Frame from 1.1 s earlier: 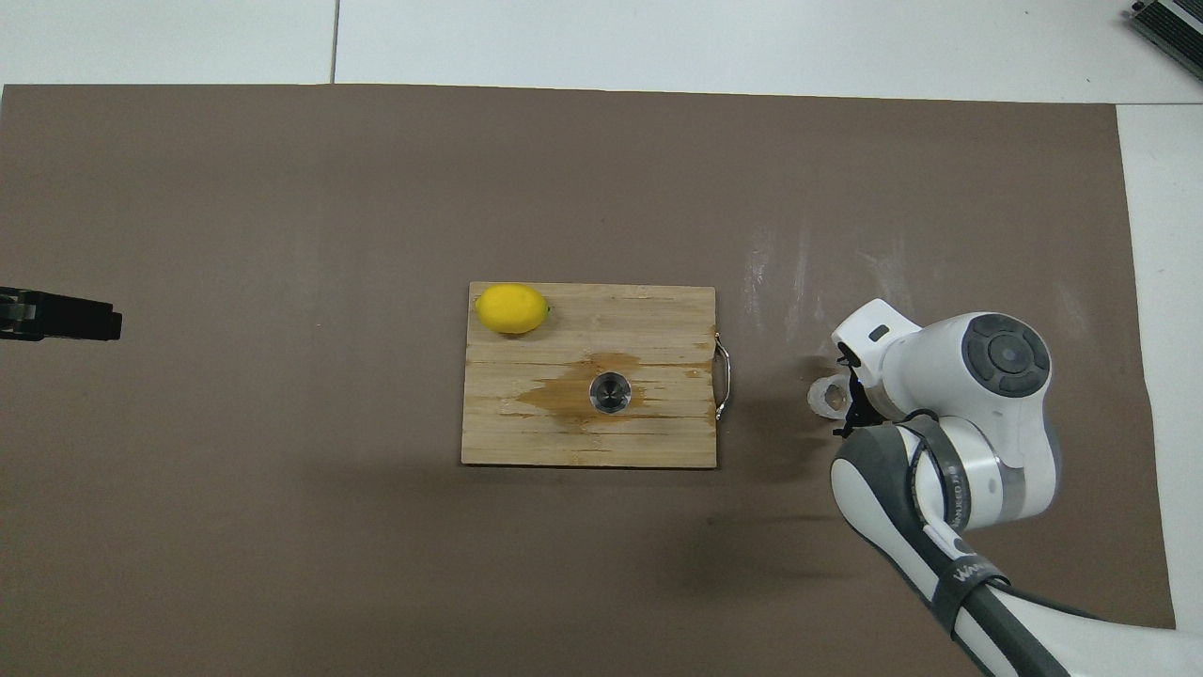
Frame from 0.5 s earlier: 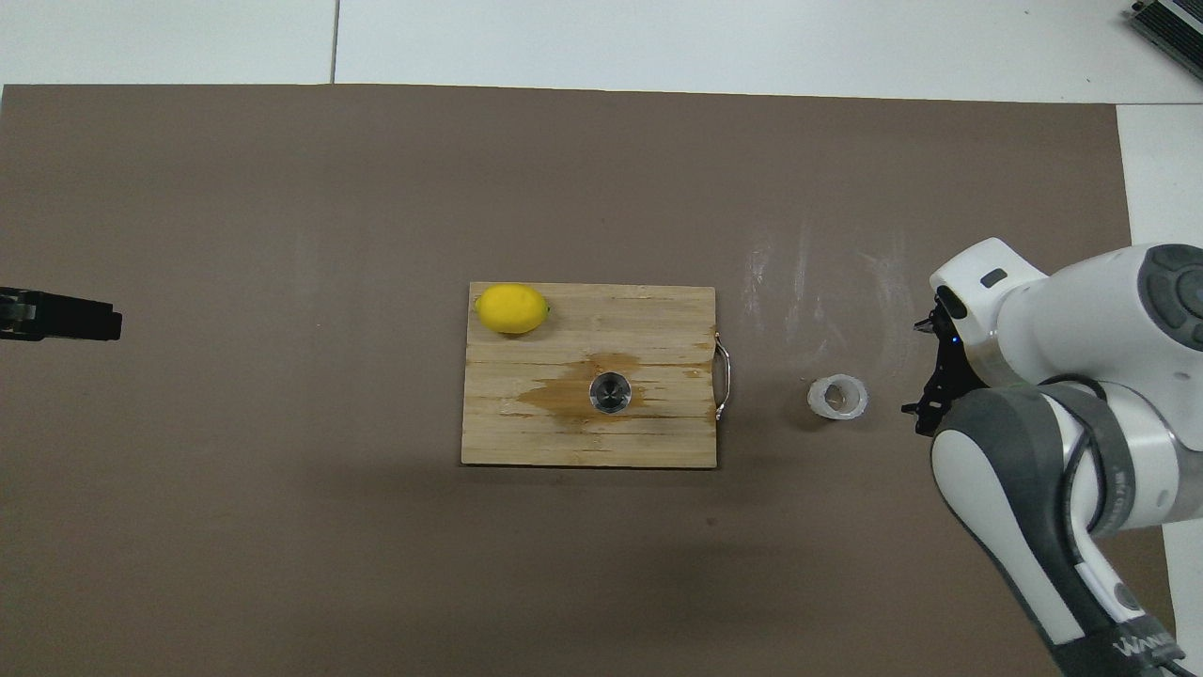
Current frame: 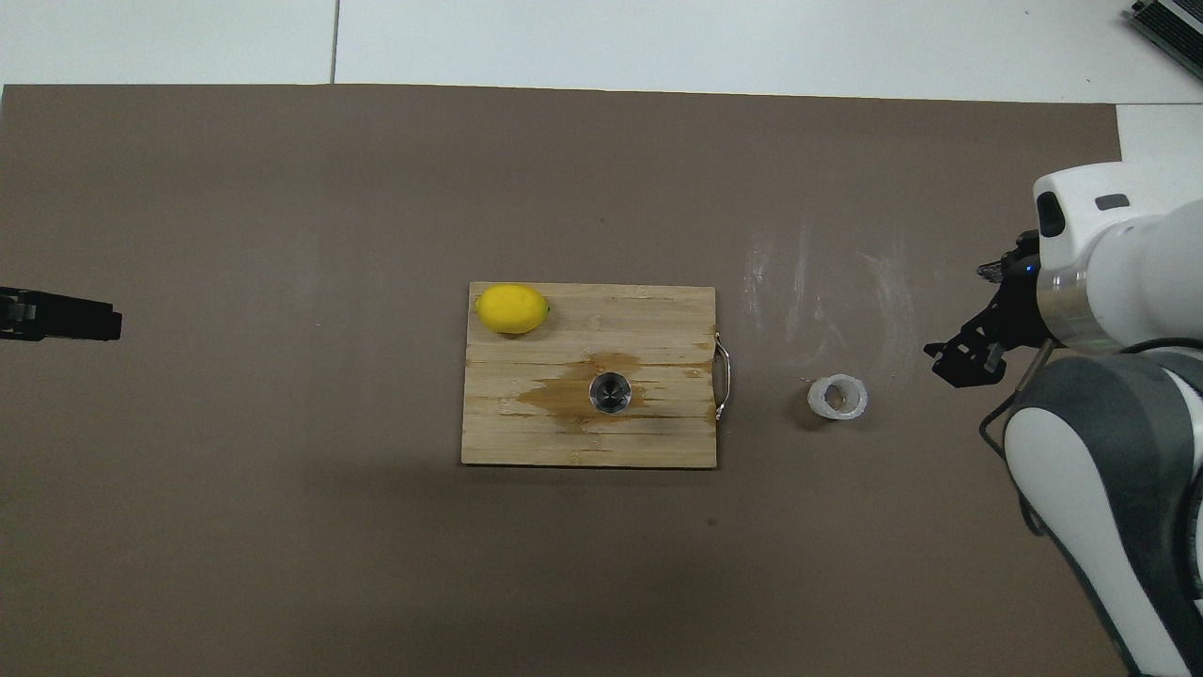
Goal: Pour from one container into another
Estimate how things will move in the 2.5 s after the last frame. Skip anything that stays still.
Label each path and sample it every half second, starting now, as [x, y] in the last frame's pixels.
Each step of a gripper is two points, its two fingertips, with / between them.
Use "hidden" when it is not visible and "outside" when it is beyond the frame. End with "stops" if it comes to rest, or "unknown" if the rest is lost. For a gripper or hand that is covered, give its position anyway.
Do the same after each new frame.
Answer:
robot's right gripper: [983, 277]/[934, 350] [1027, 270]/[942, 309] [1069, 301]/[968, 288] [1079, 311]/[978, 294] [1070, 331]/[970, 316] [1069, 335]/[970, 325]

